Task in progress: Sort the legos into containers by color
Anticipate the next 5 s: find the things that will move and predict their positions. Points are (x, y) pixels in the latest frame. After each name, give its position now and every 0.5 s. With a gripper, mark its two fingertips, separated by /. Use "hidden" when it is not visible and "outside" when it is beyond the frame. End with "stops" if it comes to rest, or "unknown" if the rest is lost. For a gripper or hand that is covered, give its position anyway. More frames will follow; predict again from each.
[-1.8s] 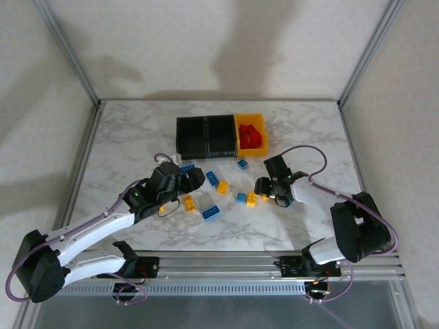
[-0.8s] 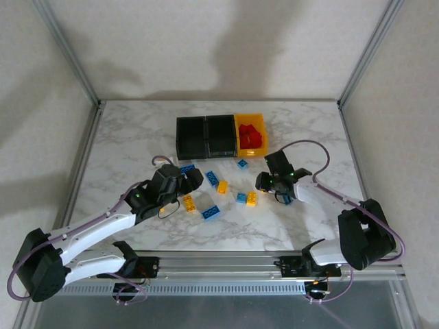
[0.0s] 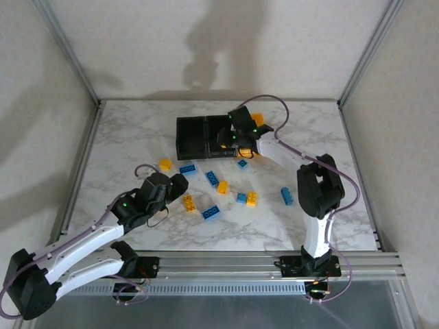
yellow lego brick: (222, 186) (222, 186) (222, 186) (222, 186) (222, 186) (222, 187) (222, 188) hidden hidden hidden (215, 132)
robot's right gripper: (222, 139)/(230, 141) (213, 137)/(222, 138) (213, 134)/(225, 135) (219, 170)/(231, 169) (218, 185)/(231, 185) (216, 188)/(229, 187) (219, 188)/(226, 187) (219, 169)/(227, 168) (219, 137)/(226, 138) (217, 130)/(225, 131) (216, 132)/(227, 133)

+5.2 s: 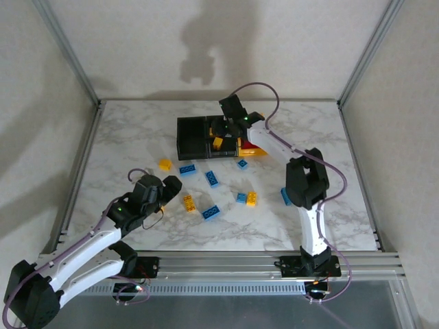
yellow lego brick: (252, 199) (252, 199) (252, 199) (252, 199) (252, 199) (249, 188) (237, 160) (228, 139) (227, 139) (228, 144) (228, 144)
robot's left gripper: (164, 193)/(177, 182) (171, 192)/(184, 182) (194, 194)/(208, 187) (197, 196)/(211, 190) (197, 196)/(211, 189) (192, 192)/(206, 185) (175, 185)/(188, 175) (170, 185)/(183, 174) (170, 187)/(183, 176) (169, 187)/(182, 177) (161, 192)/(174, 180)
robot's right gripper: (217, 129)/(228, 130) (230, 155)/(242, 155) (247, 186)/(260, 187) (248, 192)/(259, 194) (250, 194)/(257, 195) (248, 186)/(255, 187) (229, 151)/(235, 151) (223, 129)/(229, 130) (222, 130)/(230, 131) (220, 130)/(230, 131) (216, 136)/(226, 136)

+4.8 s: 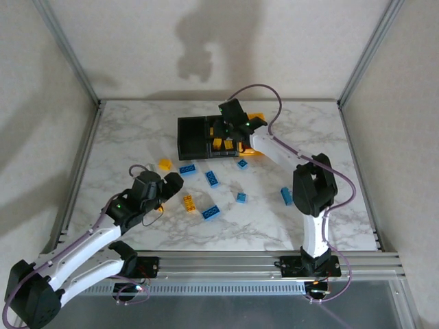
square yellow lego brick: (165, 164) (165, 164) (165, 164) (165, 164) hidden hidden hidden hidden (228, 140) stops
robot's left gripper: (165, 189)/(178, 178) (155, 191)/(168, 181) (154, 170)/(168, 162) (154, 165)/(167, 157) (159, 169)/(171, 161) (160, 166)/(169, 160) (186, 149)/(195, 144) (218, 138)/(227, 135) (221, 139)/(233, 134) (212, 138)/(226, 133) (197, 151)/(212, 145)
robot's right gripper: (218, 131)/(229, 131) (212, 151)/(222, 150) (216, 176)/(226, 174) (225, 176)/(235, 174) (229, 180)/(239, 178) (230, 179)/(240, 178) (235, 180)/(245, 179) (245, 181)/(256, 181) (247, 182)/(258, 182) (245, 183)/(257, 183) (238, 180)/(249, 180)

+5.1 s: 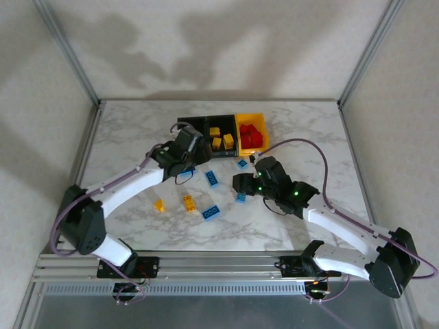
sloped yellow lego brick: (159, 205) (159, 205) (159, 205) hidden hidden hidden hidden hidden (226, 134) hidden hidden
robot's left gripper: (191, 157)/(206, 151) (157, 189)/(173, 181) (149, 207)/(162, 197) (151, 208)/(161, 201) (153, 205)/(160, 201) (172, 171)/(178, 168) (202, 137)/(208, 134) (215, 129)/(221, 126) (215, 128)/(225, 123) (210, 133)/(221, 128) (177, 176)/(190, 171)

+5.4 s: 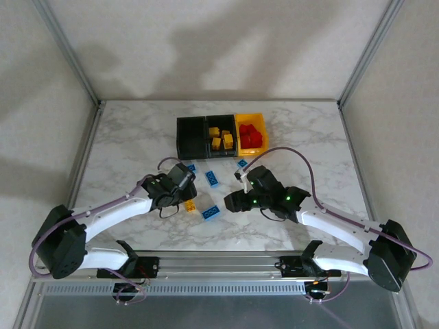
long yellow lego brick: (189, 203) hidden hidden hidden hidden hidden hidden (223, 132) stops
robot's left gripper: (176, 195)/(190, 190) (181, 206)/(194, 202) (189, 197)/(196, 195) (213, 167)/(220, 165) (218, 141)/(224, 138) (221, 129)/(228, 127) (217, 131)/(227, 126) (216, 129)/(228, 125) (193, 149)/(208, 145) (175, 171)/(193, 167) (176, 174)/(197, 171)
robot's right gripper: (226, 201)/(237, 196) (227, 200)/(238, 195) (228, 200)/(239, 195) (238, 187)/(250, 185) (242, 179)/(255, 178) (250, 177)/(263, 177) (252, 178)/(265, 178) (251, 178)/(264, 179) (244, 178)/(258, 178) (224, 185)/(237, 182) (225, 183)/(238, 180)

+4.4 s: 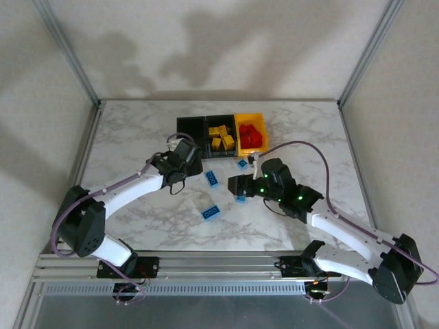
robot's left gripper: (177, 167)/(195, 163) (176, 173)/(196, 169) (175, 173)/(195, 169) (181, 169)/(195, 166) (179, 162)/(193, 159) (185, 142)/(198, 139) (183, 137)/(195, 133) (182, 137)/(197, 132) (181, 135)/(197, 129) (189, 154)/(206, 148) (208, 183)/(223, 177)
robot's right gripper: (228, 181)/(241, 179) (224, 184)/(237, 181) (227, 183)/(240, 180) (229, 183)/(242, 180) (229, 183)/(242, 180) (228, 182)/(241, 179) (228, 181)/(241, 178) (228, 181)/(241, 178) (229, 181)/(241, 178) (235, 182)/(249, 180) (242, 190)/(256, 188)

